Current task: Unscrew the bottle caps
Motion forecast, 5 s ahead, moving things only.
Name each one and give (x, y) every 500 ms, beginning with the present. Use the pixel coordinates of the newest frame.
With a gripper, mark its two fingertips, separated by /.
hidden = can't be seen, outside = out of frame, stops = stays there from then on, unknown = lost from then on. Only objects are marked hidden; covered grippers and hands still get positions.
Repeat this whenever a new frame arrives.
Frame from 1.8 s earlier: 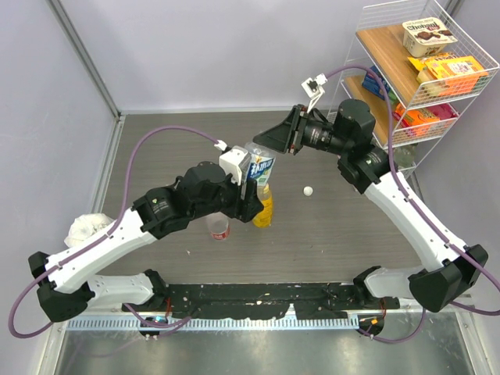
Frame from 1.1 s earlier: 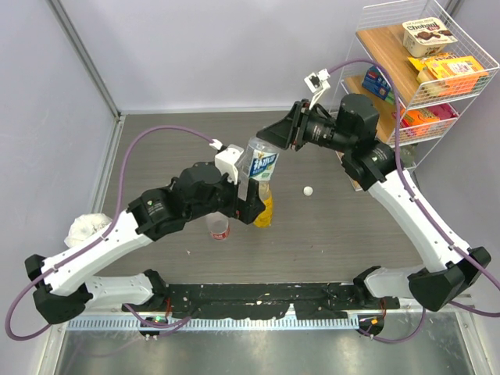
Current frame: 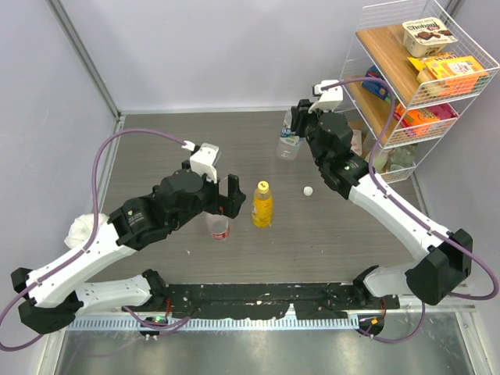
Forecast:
clear water bottle with blue label: (291, 135) (291, 142) (294, 158) (296, 163) (296, 163) (296, 163) hidden (296, 163) stops
yellow juice bottle: (262, 206) (262, 206) (262, 206) (262, 206) (262, 206) (262, 206) (262, 206) (262, 206) (264, 201) (261, 175) (261, 176)
robot's left gripper: (215, 185)/(244, 195) (213, 183)/(243, 194) (210, 183)/(241, 194) (210, 184)/(240, 195) (207, 186)/(237, 196) (204, 190)/(234, 199) (205, 195)/(236, 203) (205, 194)/(236, 202) (206, 193)/(237, 201) (206, 188)/(237, 197) (218, 183)/(248, 195)
robot's right gripper: (294, 108)/(306, 108) (291, 117)/(302, 116) (297, 133)/(307, 134) (294, 140)/(311, 141) (293, 125)/(322, 130) (281, 145)/(309, 142) (249, 183)/(273, 170) (254, 190)/(267, 182) (259, 187)/(268, 182) (258, 158)/(267, 153) (270, 150)/(277, 147)

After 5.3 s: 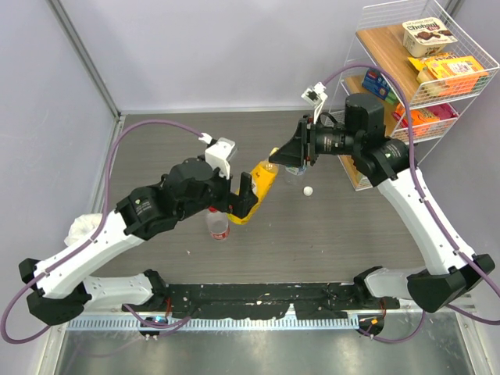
yellow juice bottle: (255, 190) (254, 191) (254, 189) (255, 185) (256, 184) (253, 180) (249, 174) (248, 172) (241, 169) stops
yellow bottle cap: (276, 153) (276, 153) (276, 150) (275, 146) (276, 145) (273, 143) (267, 138) (265, 136) (259, 132) stops
robot's left gripper: (229, 185)/(257, 198) (237, 199)/(260, 213) (238, 203)/(261, 216) (237, 205)/(256, 217) (239, 206)/(258, 217) (234, 203)/(254, 213) (225, 198)/(246, 207) (225, 196)/(246, 205) (219, 194)/(241, 202) stops
robot's right gripper: (271, 158)/(275, 154) (272, 157)/(274, 154) (272, 154)/(274, 151) (271, 150)/(273, 147) (269, 139)/(277, 133) (277, 118)/(294, 118) (257, 122)/(274, 127) (254, 126)/(267, 131) stops

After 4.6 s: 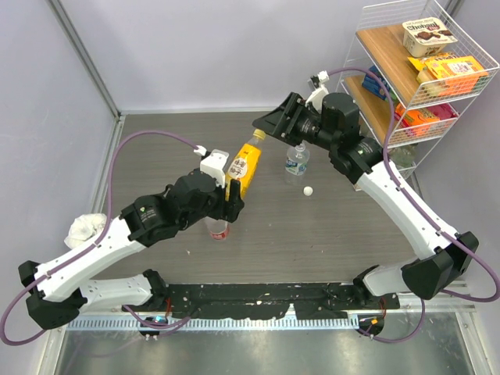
yellow juice bottle: (241, 170) (241, 170) (239, 169) (240, 170) (243, 173) (244, 180) (244, 180) (242, 177) stops
robot's left gripper: (221, 195)/(242, 203) (220, 195)/(242, 203) (219, 194)/(240, 202) (222, 194)/(243, 202) (225, 190)/(252, 201) (235, 190)/(261, 201) (240, 193)/(255, 199) (235, 190)/(252, 196) stops
robot's right gripper: (254, 124)/(265, 130) (255, 123)/(267, 130) (252, 126)/(265, 133) (245, 134)/(251, 137) (243, 136)/(249, 137) (246, 139)/(251, 139) (245, 137)/(256, 138) (244, 119)/(263, 123) (241, 127)/(252, 130) (239, 126)/(254, 130) (246, 125)/(253, 127)

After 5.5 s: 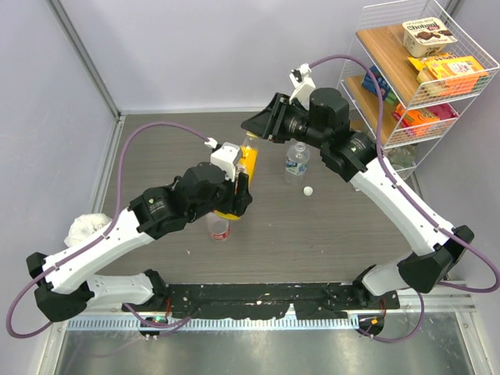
yellow juice bottle: (240, 177) (235, 187) (248, 195) (247, 197) (240, 186) (235, 174) (235, 170) (235, 170) (233, 173) (237, 177) (247, 180)
yellow bottle cap: (252, 132) (247, 141) (256, 144) (257, 147) (250, 139) (243, 128) (243, 125) (244, 125) (242, 128) (249, 130) (257, 131)
robot's left gripper: (232, 190)/(250, 197) (232, 200)/(248, 208) (252, 205)/(262, 217) (251, 208)/(260, 220) (242, 201)/(255, 210) (226, 187)/(245, 192) (222, 184)/(242, 189) (222, 184)/(242, 189) (220, 187)/(240, 193) (230, 192)/(248, 199) (249, 196)/(263, 206)
robot's right gripper: (242, 126)/(249, 127) (236, 134)/(239, 133) (246, 137)/(245, 133) (248, 140)/(246, 134) (254, 117)/(259, 112) (237, 113)/(259, 118) (236, 118)/(253, 123) (241, 121)/(248, 123) (239, 125)/(246, 126) (247, 125)/(250, 125) (258, 125)/(256, 123)

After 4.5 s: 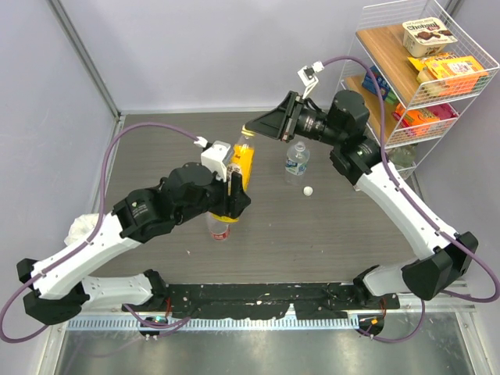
yellow juice bottle: (237, 177) (247, 180) (251, 185) (249, 185) (243, 177) (241, 175) (241, 175) (240, 178) (247, 182) (255, 187) (251, 187)
yellow bottle cap: (249, 130) (257, 131) (262, 135) (262, 139) (258, 134) hidden (252, 133) (254, 134) (260, 136) (266, 137) (280, 159)
robot's left gripper: (230, 192)/(248, 199) (249, 196)/(263, 206) (252, 200)/(264, 210) (244, 200)/(260, 209) (234, 192)/(252, 199) (228, 189)/(247, 195) (228, 189)/(247, 196) (228, 191)/(247, 198) (242, 196)/(258, 205) (258, 198)/(269, 211) (254, 201)/(265, 213)
robot's right gripper: (247, 125)/(250, 125) (258, 125)/(256, 123) (264, 128)/(261, 119) (265, 108)/(276, 106) (239, 121)/(264, 124) (244, 128)/(259, 130) (245, 128)/(253, 130) (246, 128)/(254, 129) (253, 128)/(256, 127) (259, 125)/(257, 122) (265, 123)/(264, 112)

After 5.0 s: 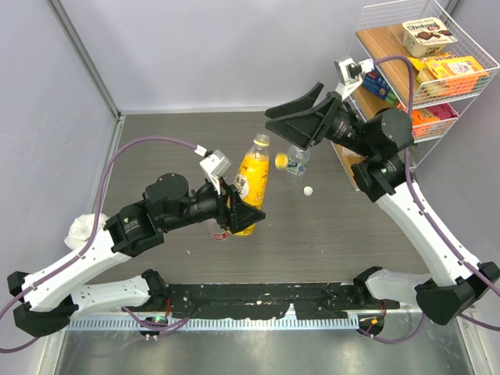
yellow juice bottle: (251, 187) (247, 186) (245, 183) (248, 184) (251, 184) (276, 187) (295, 190) (299, 190) (303, 195) stops
yellow bottle cap: (281, 161) (265, 200) hidden hidden hidden (254, 189) stops
robot's left gripper: (253, 201)/(264, 213) (246, 200)/(260, 210) (245, 196)/(260, 205) (243, 199)/(259, 208) (234, 193)/(259, 207) (221, 186)/(248, 199) (228, 189)/(256, 202) (228, 190)/(256, 203) (227, 190)/(254, 203) (225, 192)/(252, 204) (213, 194)/(242, 204)
robot's right gripper: (266, 122)/(266, 110) (263, 116)/(273, 111) (244, 144)/(255, 136) (246, 151)/(250, 148) (251, 153)/(257, 149) (274, 159)/(285, 156) (296, 167)/(308, 165) (304, 168)/(316, 168) (301, 175)/(320, 174) (301, 176)/(328, 175) (295, 163)/(323, 160)

